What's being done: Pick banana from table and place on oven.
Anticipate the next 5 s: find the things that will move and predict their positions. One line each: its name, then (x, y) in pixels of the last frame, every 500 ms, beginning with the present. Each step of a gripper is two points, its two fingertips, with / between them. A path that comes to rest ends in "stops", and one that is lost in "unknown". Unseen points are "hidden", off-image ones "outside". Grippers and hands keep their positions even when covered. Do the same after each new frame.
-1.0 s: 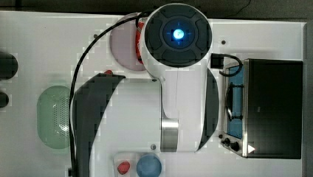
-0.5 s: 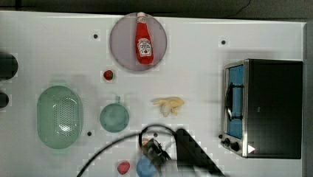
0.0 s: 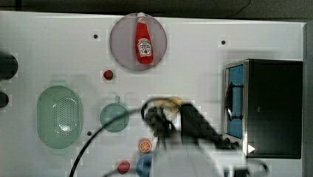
peeled yellow banana: (169, 105) (169, 105) hidden hidden hidden (173, 92) (186, 82) (219, 88) (252, 94) (284, 94) (280, 88)
gripper: (186, 145)/(161, 116) (178, 118)/(163, 98) (175, 111)/(161, 94) (170, 117)/(157, 103) (165, 109)/(159, 102) (167, 103)/(162, 97) (172, 94)/(166, 86) (209, 111)/(202, 100) (259, 122)/(253, 112) (281, 113)/(272, 105) (282, 105)/(270, 95)

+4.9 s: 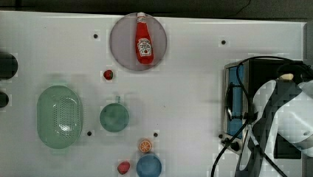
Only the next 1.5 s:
gripper: (282, 107)/(271, 97) (290, 111)/(268, 94) (287, 125)/(261, 107) (258, 126)/(225, 101)

